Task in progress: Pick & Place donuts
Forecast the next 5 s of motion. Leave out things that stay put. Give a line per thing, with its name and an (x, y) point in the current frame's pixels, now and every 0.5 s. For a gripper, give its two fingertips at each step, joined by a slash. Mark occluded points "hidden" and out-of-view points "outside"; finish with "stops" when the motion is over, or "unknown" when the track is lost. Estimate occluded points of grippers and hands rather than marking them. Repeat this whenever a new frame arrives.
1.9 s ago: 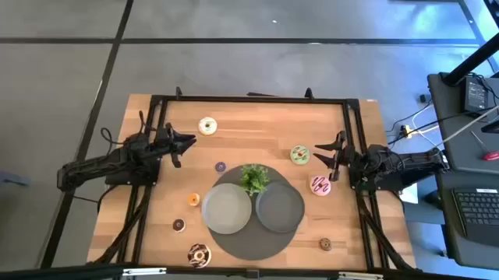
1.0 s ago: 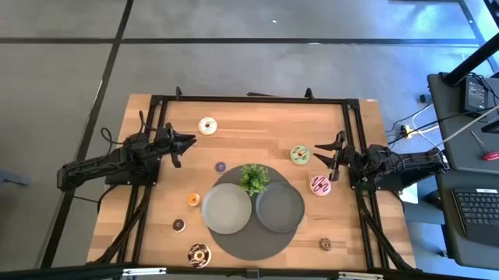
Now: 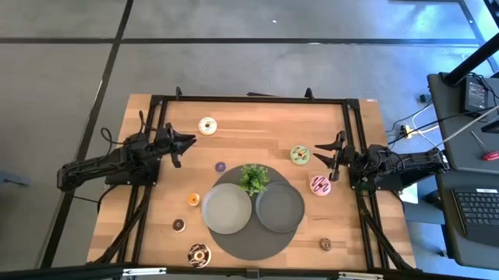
green frosted donut: (299, 155) (299, 155) (299, 155) (299, 155) (299, 155) (299, 155) (299, 155) (299, 155) (299, 155) (292, 168) (285, 181)
robot's right gripper: (313, 153)/(315, 146) (313, 153)/(315, 146) (313, 153)/(315, 146) (313, 153)/(314, 147) (314, 150)/(315, 144) (314, 149)/(317, 139) (314, 146)/(317, 137) (303, 149)/(310, 144) (303, 153)/(309, 149) (305, 151)/(306, 150) (289, 174)/(289, 173)

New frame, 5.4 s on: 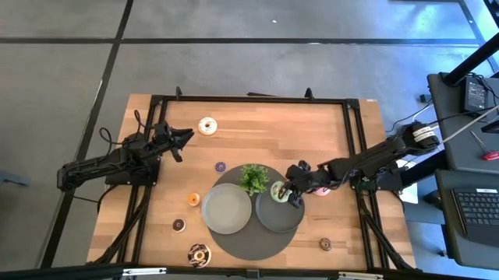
pink frosted donut: (320, 185) (320, 185) (320, 185) (320, 185) (320, 185) (320, 185) (301, 201) (291, 213) stops
robot's right gripper: (284, 187)/(284, 186) (284, 188)/(285, 187) (288, 190)/(291, 183) (319, 186)/(325, 181) (322, 184)/(328, 180) (326, 182)/(326, 182) (299, 198)/(300, 198) (290, 211)/(290, 211) (292, 213)/(293, 211) (294, 213)/(295, 207) (304, 192)/(306, 186)

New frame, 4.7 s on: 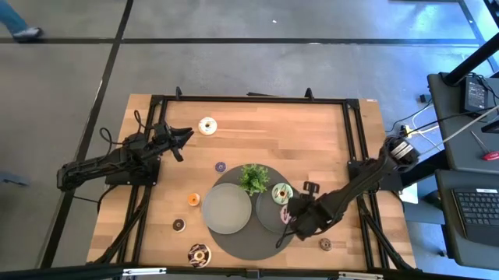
small purple donut: (221, 166) (221, 166) (221, 166) (221, 166) (221, 166) (221, 166) (221, 166) (221, 166) (221, 166) (221, 177) (220, 192)
robot's left gripper: (192, 129)/(193, 132) (196, 133)/(197, 136) (205, 135)/(207, 137) (215, 142)/(216, 145) (215, 146)/(217, 152) (217, 152)/(218, 158) (219, 158)/(221, 164) (219, 161)/(220, 166) (221, 163)/(222, 163) (222, 180)/(222, 180) (220, 188)/(220, 188)
robot's right gripper: (298, 210)/(299, 203) (307, 187)/(309, 180) (304, 169)/(306, 163) (303, 162)/(306, 156) stops

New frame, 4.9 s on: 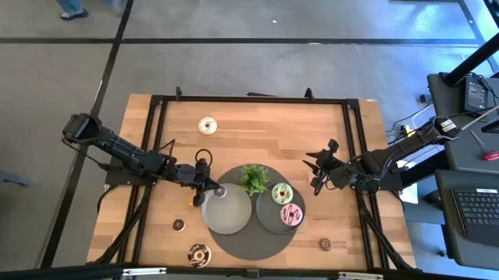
small purple donut: (220, 191) (222, 195) (224, 200) (225, 205) stops
robot's left gripper: (220, 187)/(220, 187) (226, 197)/(226, 197) (226, 201)/(226, 201) (226, 200)/(226, 201) (227, 197)/(226, 201) (203, 192)/(203, 197) (194, 195)/(194, 200) stops

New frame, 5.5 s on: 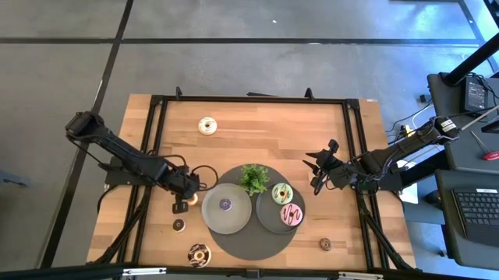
small orange donut: (192, 198) (206, 205) (213, 210) (218, 214) stops
robot's left gripper: (191, 196)/(191, 196) (207, 202)/(207, 202) (214, 207)/(214, 207) (217, 210)/(217, 211) (219, 213)/(219, 213) (220, 210)/(220, 211) (221, 208)/(220, 211) (215, 204)/(214, 210) (189, 212)/(191, 218) (193, 226)/(195, 231) (183, 219)/(186, 223)

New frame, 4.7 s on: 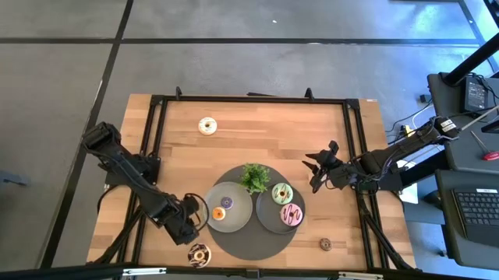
robot's left gripper: (188, 220)/(191, 225) (179, 218)/(182, 222) (177, 219)/(179, 223) (177, 222)/(177, 222) (201, 213)/(201, 213) (231, 207)/(231, 207) (235, 212)/(235, 212) (234, 209)/(234, 210) (234, 209)/(234, 210) (234, 207)/(234, 211) (217, 212)/(218, 216)

